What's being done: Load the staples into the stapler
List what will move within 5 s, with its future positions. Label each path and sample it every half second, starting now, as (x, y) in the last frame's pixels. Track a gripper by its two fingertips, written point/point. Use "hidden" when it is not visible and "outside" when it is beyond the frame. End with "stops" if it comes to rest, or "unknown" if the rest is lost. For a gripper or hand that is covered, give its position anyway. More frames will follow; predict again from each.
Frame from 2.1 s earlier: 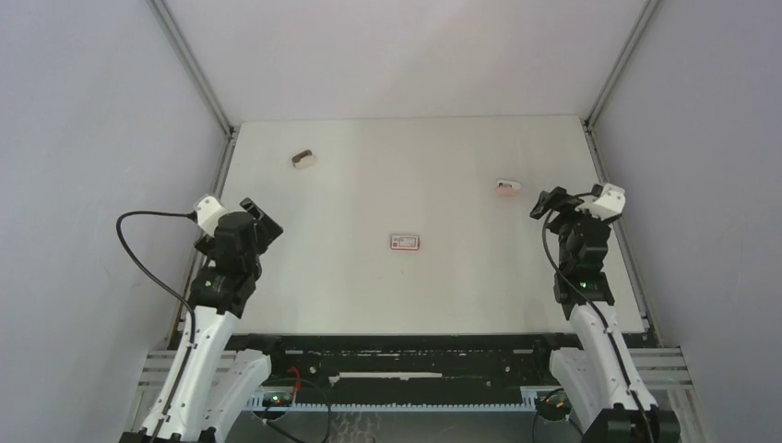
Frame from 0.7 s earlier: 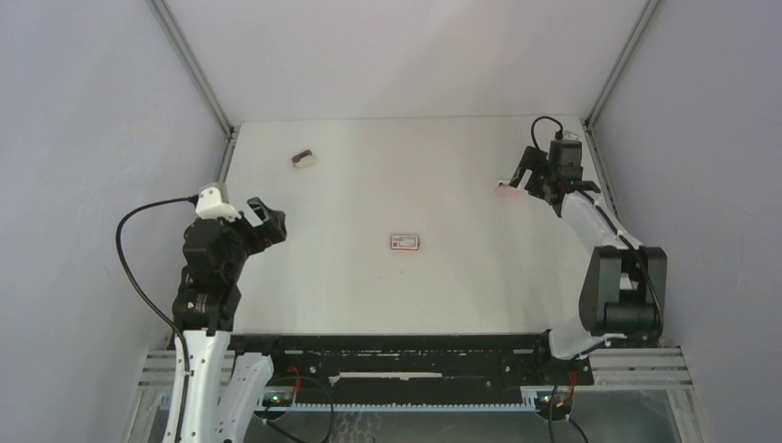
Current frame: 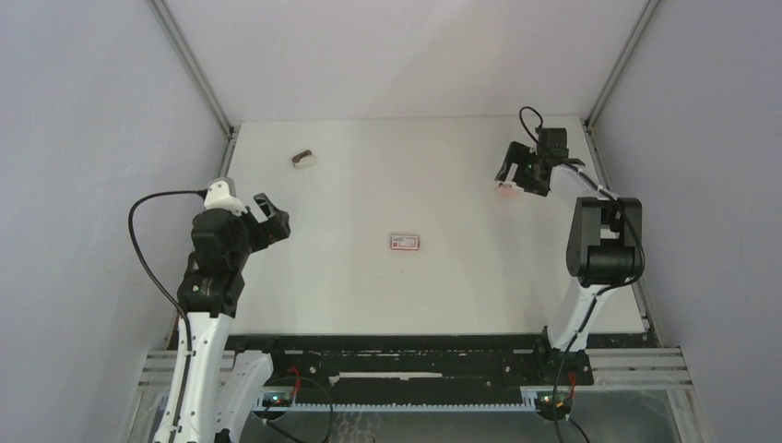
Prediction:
pink mini stapler: (507, 187) (507, 187) (507, 187) (508, 188) (502, 188) (481, 213) (458, 238) (441, 259) (437, 267) (435, 271) (420, 277)
robot's left gripper: (252, 226)/(285, 214) (253, 226)/(286, 214) (254, 226)/(287, 214) (256, 226)/(289, 215) (257, 226)/(290, 215) (269, 225)/(302, 216) (372, 247)/(399, 265) (407, 249)/(425, 276) (430, 260)/(441, 281) (435, 267)/(440, 274) (419, 279)/(424, 284)
robot's right gripper: (499, 178)/(526, 188) (494, 178)/(521, 186) (496, 179)/(524, 186) (501, 180)/(526, 186) (504, 185)/(516, 187) (484, 195)/(491, 196) (453, 243)/(459, 241) (445, 255)/(451, 254) (440, 261)/(445, 260) (441, 262)/(448, 260) (443, 256)/(460, 252)

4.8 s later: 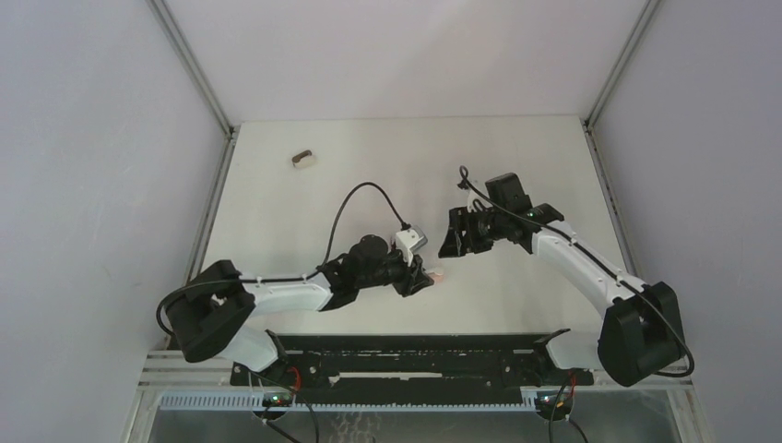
pink mini stapler: (431, 275) (395, 280) (381, 283) (382, 305) (381, 309) (381, 310) (394, 302) (418, 284) stops
robot's left gripper: (428, 274)/(433, 280) (393, 280)/(399, 282) (379, 282)/(383, 282) (380, 306)/(383, 307) (380, 309)/(382, 310) (380, 308)/(382, 309) (372, 273)/(384, 276) (373, 265)/(386, 276) (398, 262)/(405, 279) (415, 279)/(415, 302) (413, 282)/(414, 304)
robot's right gripper: (441, 254)/(456, 251) (428, 264)/(448, 250) (412, 286)/(427, 260) (407, 316)/(414, 280) (389, 326)/(392, 296) (378, 314)/(379, 307) (391, 306)/(392, 298) (418, 282)/(422, 276) (423, 285)/(424, 278) (421, 291)/(421, 284) (421, 290)/(420, 284)

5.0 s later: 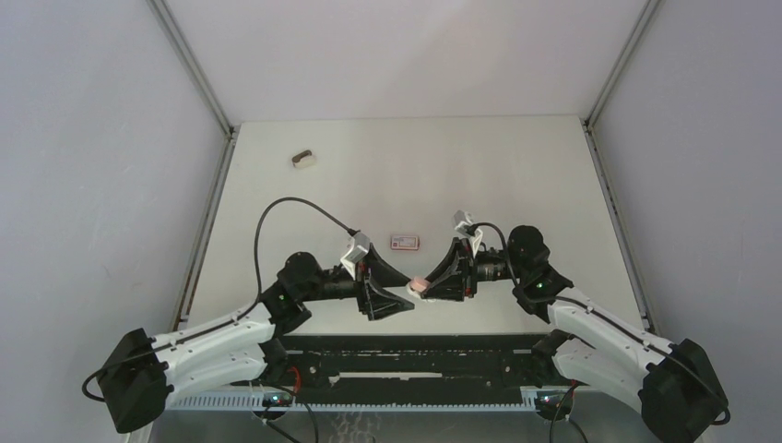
pink mini stapler: (420, 288) (418, 289) (419, 288) (418, 288) (417, 287) (415, 280) (418, 270) (423, 247) (430, 221) stops
robot's left gripper: (413, 282)/(414, 304) (414, 283)/(416, 301) (415, 289)/(415, 295) (415, 289)/(416, 296) (411, 286)/(413, 293) (405, 280)/(407, 287) (402, 274)/(404, 281) (376, 263)/(394, 285) (325, 237)/(351, 239) stops
robot's right gripper: (421, 290)/(420, 284) (418, 294)/(417, 288) (419, 295)/(417, 276) (413, 287)/(413, 273) (411, 287)/(411, 281) (419, 274)/(419, 267) (427, 261)/(428, 254) (435, 238)/(438, 231) (434, 212)/(440, 208) (443, 205)/(449, 202) (443, 208)/(448, 204)

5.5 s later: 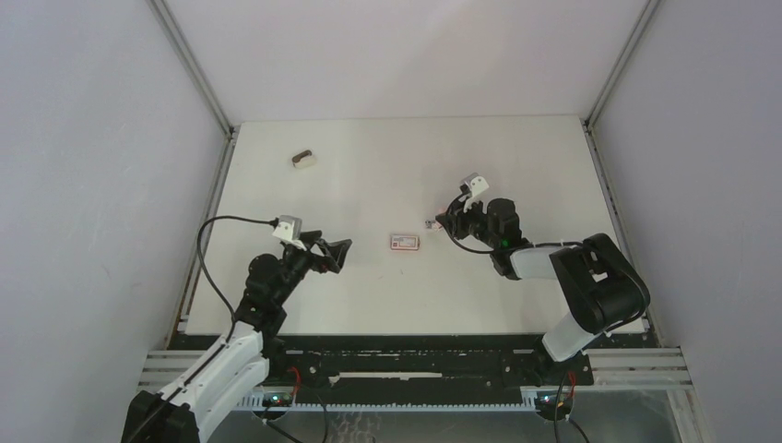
robot's left gripper: (322, 232)/(349, 239) (322, 231)/(349, 239) (321, 231)/(348, 239) (274, 201)/(304, 187) (276, 162)/(302, 148) (282, 148)/(304, 137) (293, 156)/(311, 144) (301, 166)/(316, 157) (308, 164)/(317, 159) (300, 154)/(311, 147) (306, 154)/(316, 147)
robot's right gripper: (438, 215)/(443, 212) (442, 225)/(449, 221) (446, 226)/(462, 218) (473, 206)/(495, 198) (482, 219)/(507, 211) (476, 225)/(499, 217) stops

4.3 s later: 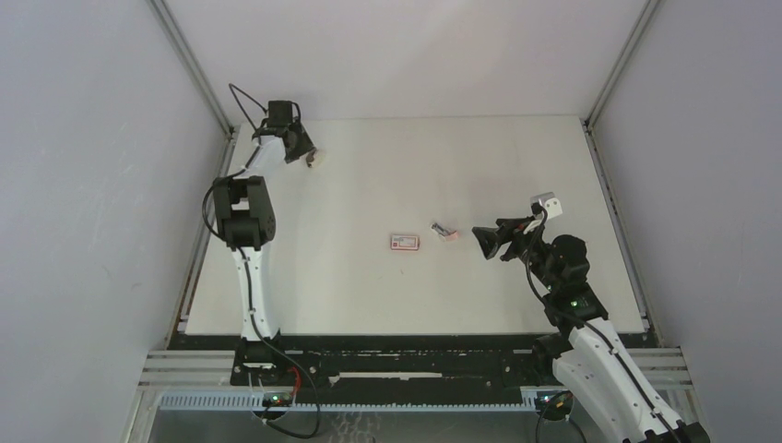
brown and cream mini stapler: (315, 158) (315, 157) (317, 156) (317, 158) (316, 164) (317, 170) (323, 187) (368, 221) (377, 220) stops
robot's left gripper: (300, 156)/(312, 150) (305, 151)/(315, 144) (310, 154)/(314, 151) (311, 156)/(312, 156) (310, 161)/(312, 160) (311, 162)/(311, 161) (315, 181)/(315, 181) (363, 217)/(363, 217) (371, 218)/(371, 218) stops
robot's right gripper: (475, 227)/(497, 220) (475, 227)/(496, 220) (475, 227)/(497, 220) (476, 226)/(498, 219) (476, 226)/(498, 219) (477, 226)/(498, 218) (469, 228)/(491, 219) (428, 224)/(450, 214) (392, 227)/(411, 218) (383, 214)/(398, 208) (379, 215)/(385, 212)

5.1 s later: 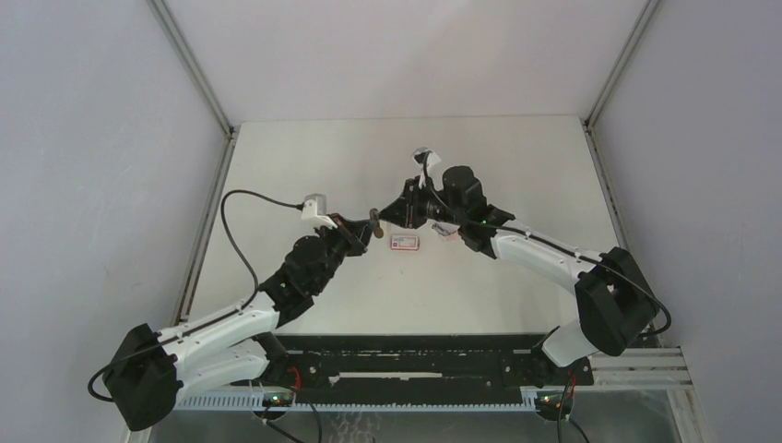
brown and cream mini stapler: (380, 223) (389, 220) (417, 219) (438, 220) (458, 199) (454, 210) (454, 215) stops
robot's left gripper: (374, 220)/(374, 220) (377, 219)/(377, 219) (350, 229)/(366, 224) (328, 220)/(350, 217) (299, 203)/(326, 205) (296, 210)/(324, 214) (293, 210)/(322, 214) (291, 210)/(320, 214) (291, 212)/(319, 215) (353, 212)/(376, 212) (393, 212)/(413, 211)
robot's right gripper: (381, 214)/(383, 212) (400, 214)/(404, 212) (426, 208)/(429, 204) (450, 208)/(455, 205) (465, 189)/(469, 187) (459, 200)/(463, 198) (456, 204)/(461, 202) (454, 210)/(466, 205) (458, 198)/(480, 190) (466, 207)/(489, 197) (481, 216)/(508, 209)

